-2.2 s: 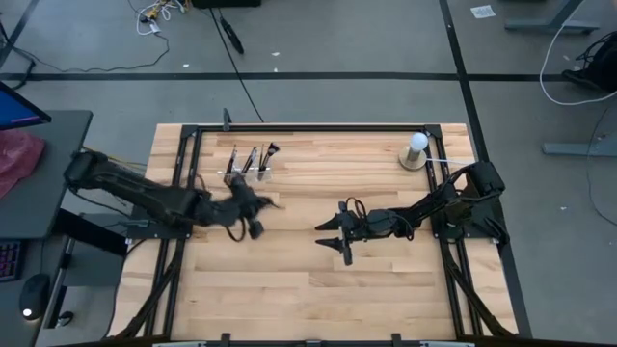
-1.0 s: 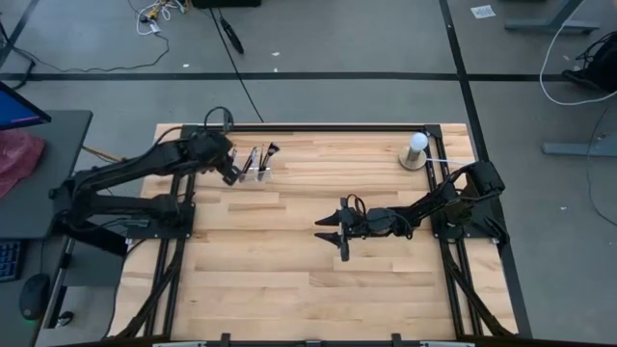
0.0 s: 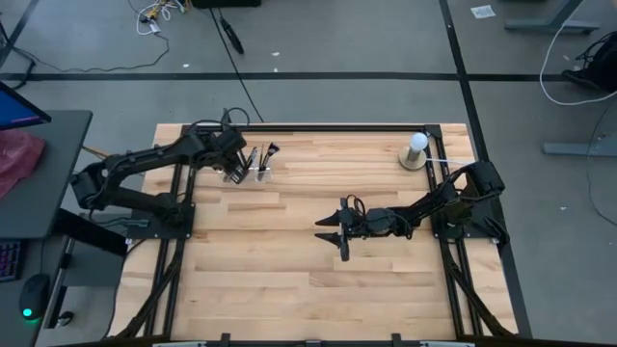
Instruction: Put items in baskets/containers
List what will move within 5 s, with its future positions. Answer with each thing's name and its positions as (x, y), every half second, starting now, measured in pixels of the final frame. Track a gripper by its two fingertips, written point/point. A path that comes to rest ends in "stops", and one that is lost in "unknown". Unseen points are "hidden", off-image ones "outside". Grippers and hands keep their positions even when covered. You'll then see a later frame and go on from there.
robot's left gripper: (230, 160)/(234, 164) (227, 142)/(234, 148) (244, 176)/(249, 182) (255, 191)/(259, 198) (255, 190)/(258, 197) (255, 189)/(259, 196) (255, 189)/(259, 196) (255, 189)/(259, 196) (257, 188)/(261, 194) stops
robot's right gripper: (315, 235)/(315, 225) (315, 236)/(316, 225) (325, 248)/(325, 237) (362, 217)/(363, 206) (383, 203)/(384, 192) (385, 205)/(384, 194) (384, 203)/(383, 193) (386, 197)/(386, 196) (382, 200)/(382, 200) (383, 199)/(383, 199) (387, 203)/(387, 202)

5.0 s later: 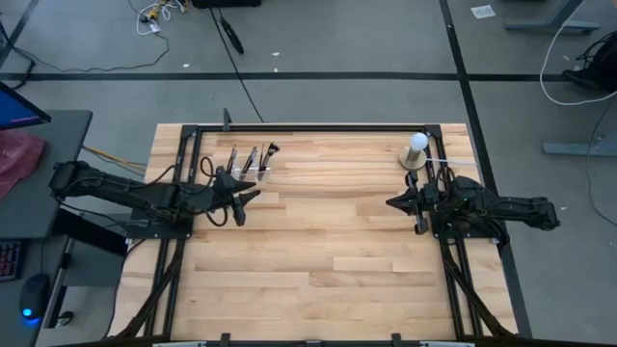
robot's left gripper: (257, 184)/(260, 191) (257, 182)/(260, 188) (248, 181)/(248, 181) (242, 188)/(242, 188) (239, 206)/(239, 206) (240, 213)/(240, 213) (240, 213)/(240, 213) (240, 212)/(240, 213) (240, 208)/(240, 208) stops

